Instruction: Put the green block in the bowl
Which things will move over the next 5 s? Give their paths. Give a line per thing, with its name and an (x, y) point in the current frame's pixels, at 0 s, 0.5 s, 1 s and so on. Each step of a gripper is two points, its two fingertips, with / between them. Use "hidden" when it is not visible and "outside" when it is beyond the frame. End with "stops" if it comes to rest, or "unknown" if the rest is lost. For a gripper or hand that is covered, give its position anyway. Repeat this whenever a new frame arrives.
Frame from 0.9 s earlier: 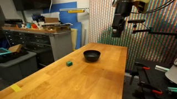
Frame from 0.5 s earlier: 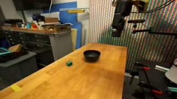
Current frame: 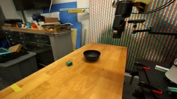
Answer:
green block: (69, 64) (69, 64) (69, 64) (69, 64) (69, 64) (69, 64) (69, 64) (69, 64) (69, 63) (68, 61) (71, 54)
gripper: (118, 38)/(115, 38) (116, 44)/(112, 46) (107, 52)/(102, 56) (95, 58)/(88, 63) (84, 61)/(75, 66) (78, 61)/(69, 65) (75, 61)/(66, 65) (72, 62)/(66, 65) (70, 62)/(66, 64) (70, 60)/(66, 62) (72, 53)/(68, 54)

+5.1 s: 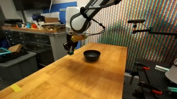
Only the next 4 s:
green block: (71, 53) (80, 48) (90, 49) (93, 52) (94, 55) stops
gripper: (73, 52)/(69, 53) (81, 46)/(77, 48) (92, 47)/(89, 49) (97, 54)/(94, 55) (97, 53)/(93, 55) (96, 49)/(89, 51) (90, 45)/(83, 47) (90, 43)/(85, 46) (91, 40)/(87, 42)

